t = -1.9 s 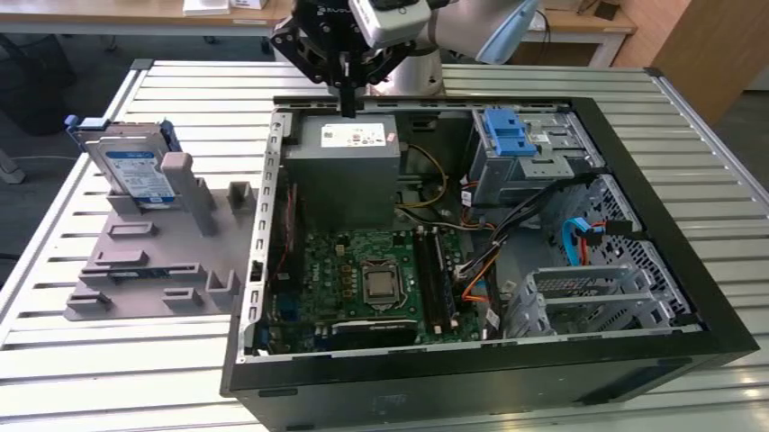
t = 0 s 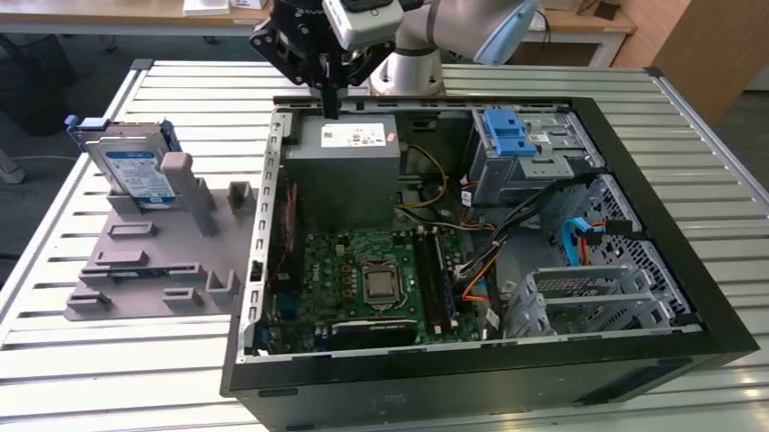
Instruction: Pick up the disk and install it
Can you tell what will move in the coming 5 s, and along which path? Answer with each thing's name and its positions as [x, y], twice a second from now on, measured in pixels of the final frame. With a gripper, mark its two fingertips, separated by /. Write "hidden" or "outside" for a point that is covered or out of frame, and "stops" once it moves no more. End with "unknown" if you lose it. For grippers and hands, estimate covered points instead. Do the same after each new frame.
black robot gripper: [330, 118]/[332, 112] [329, 118]/[330, 112] [327, 118]/[328, 112] [322, 118]/[324, 112] [318, 119]/[319, 113] [312, 119]/[315, 113] [308, 119]/[310, 113] [303, 120]/[306, 114] [299, 120]/[301, 114] [295, 120]/[297, 114] [291, 120]/[293, 114]

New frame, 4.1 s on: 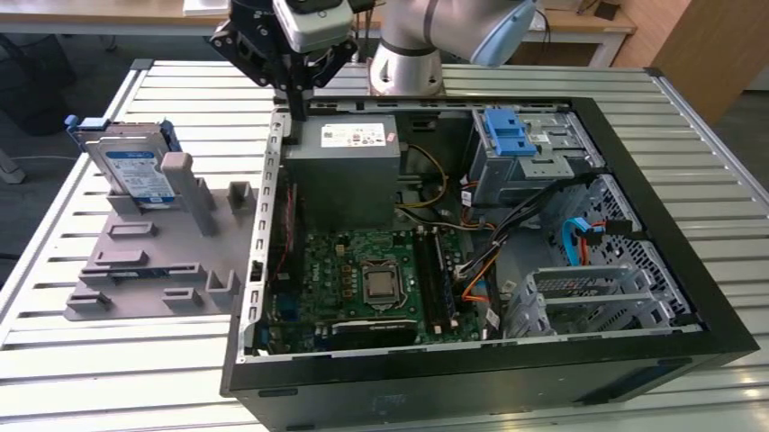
black robot gripper: [298, 120]/[300, 114] [294, 120]/[296, 114] [290, 120]/[292, 114] [287, 120]/[289, 114] [284, 121]/[286, 115] [282, 121]/[284, 115] [281, 121]/[284, 115] [280, 121]/[282, 115] [279, 122]/[282, 116] [276, 123]/[278, 117] [272, 125]/[274, 119]

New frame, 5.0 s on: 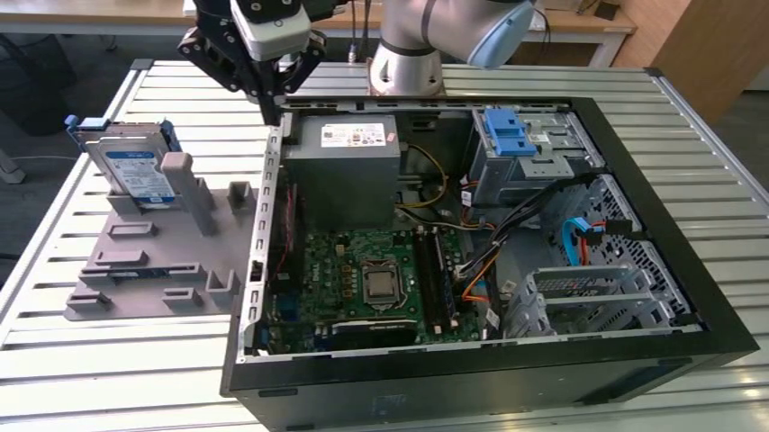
black robot gripper: [272, 125]/[274, 119] [265, 124]/[268, 117] [259, 123]/[263, 115] [253, 122]/[257, 113] [247, 121]/[251, 112] [242, 121]/[247, 112] [239, 121]/[244, 112] [235, 121]/[240, 112] [227, 120]/[232, 111] [219, 119]/[224, 109] [210, 118]/[216, 108]

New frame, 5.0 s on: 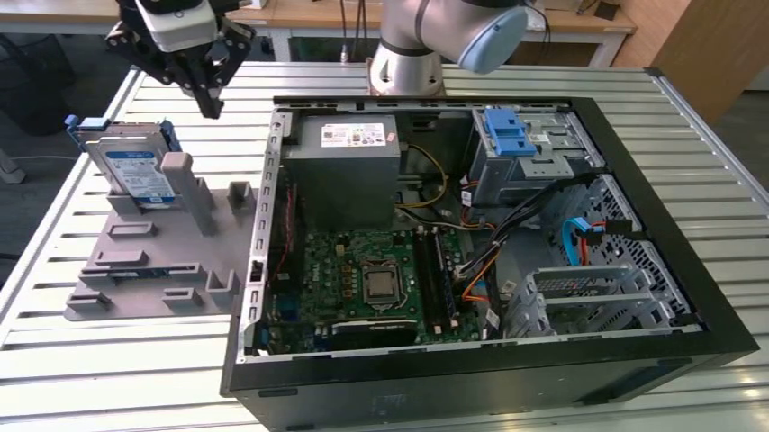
black robot gripper: [210, 118]/[216, 108] [195, 115]/[201, 106] [179, 112]/[186, 103] [163, 110]/[170, 102] [146, 109]/[153, 100] [125, 108]/[133, 100] [105, 108]/[114, 100] [88, 108]/[97, 100] [73, 108]/[83, 100] stops

